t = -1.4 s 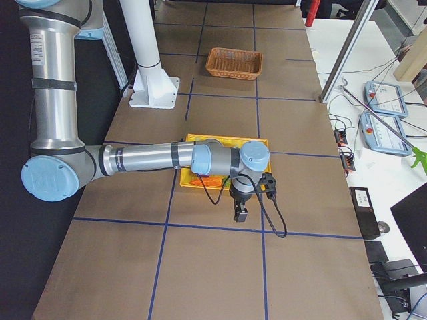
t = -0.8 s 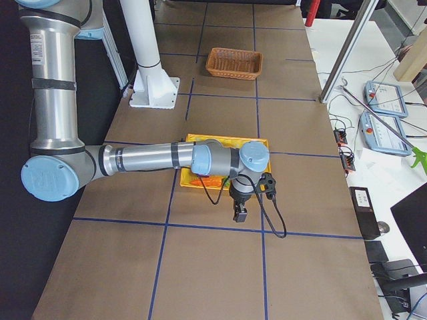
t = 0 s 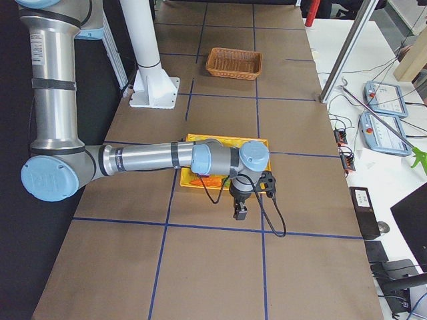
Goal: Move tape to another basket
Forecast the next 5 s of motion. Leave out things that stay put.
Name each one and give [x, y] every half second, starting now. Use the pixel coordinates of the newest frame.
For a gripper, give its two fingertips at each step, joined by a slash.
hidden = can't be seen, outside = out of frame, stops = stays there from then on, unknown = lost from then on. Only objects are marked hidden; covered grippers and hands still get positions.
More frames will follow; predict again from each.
yellow tape roll: hidden hidden hidden [240, 174] [240, 174] [240, 174] [240, 173] [240, 171] [244, 142] [248, 111] [241, 87]
robot's left gripper: outside outside outside outside outside outside outside outside outside [250, 9]/[252, 10] [248, 22]/[250, 20]
robot's right gripper: [233, 194]/[236, 216] [235, 182]/[240, 204] [243, 164]/[246, 184] [243, 163]/[247, 181] [243, 166]/[247, 182] [243, 170]/[246, 184] [242, 175]/[244, 183] [244, 174]/[245, 178] [253, 144]/[253, 148] [246, 107]/[246, 111] [233, 82]/[232, 86]

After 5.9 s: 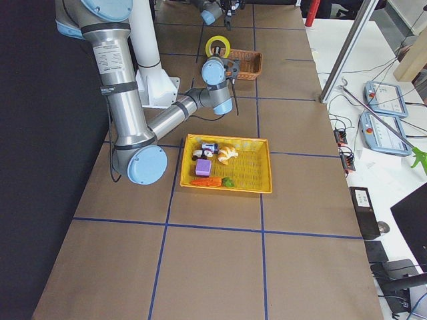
yellow tape roll: [218, 47] [214, 38] [210, 31] [208, 29] [207, 28] [206, 28] [207, 27] [212, 31] [222, 38] [232, 44] [237, 51]
robot's left gripper: [230, 30]/[234, 15] [220, 27]/[224, 9] [213, 26]/[217, 7] [212, 26]/[216, 6] [209, 26]/[213, 7] [209, 25]/[212, 10] [210, 20]/[210, 20] [210, 15]/[210, 15] [222, 22]/[222, 22] [235, 43]/[235, 43] [241, 50]/[241, 50]
robot's right gripper: [217, 58]/[216, 61] [211, 44]/[210, 48] [208, 40]/[207, 44] [206, 39]/[205, 43] [205, 38]/[205, 41] [204, 38]/[204, 41] [206, 34]/[204, 44] [207, 33]/[203, 51] [216, 47]/[212, 66] [237, 68]/[232, 87] [247, 87]/[242, 106]

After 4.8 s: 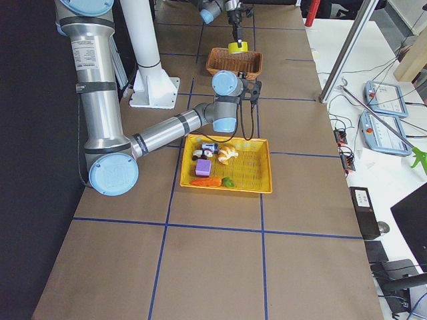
yellow tape roll: [238, 48] [235, 55] [233, 60] [233, 62] stops
robot's left gripper: [240, 48]/[240, 48] [239, 54]/[239, 54] [235, 64]/[235, 64] [235, 67]/[235, 67] [234, 67]/[234, 67] [237, 59]/[238, 64] [249, 25]/[248, 33] outside/[253, 2] outside outside outside
robot's right gripper: [244, 81]/[239, 100] [248, 91]/[243, 110] [248, 93]/[243, 112] [247, 93]/[242, 113] [247, 93]/[242, 112] [251, 94]/[245, 113] [253, 115]/[251, 134] [240, 163]/[244, 184] [225, 186]/[231, 209] [225, 189]/[228, 212] [225, 186]/[226, 209]

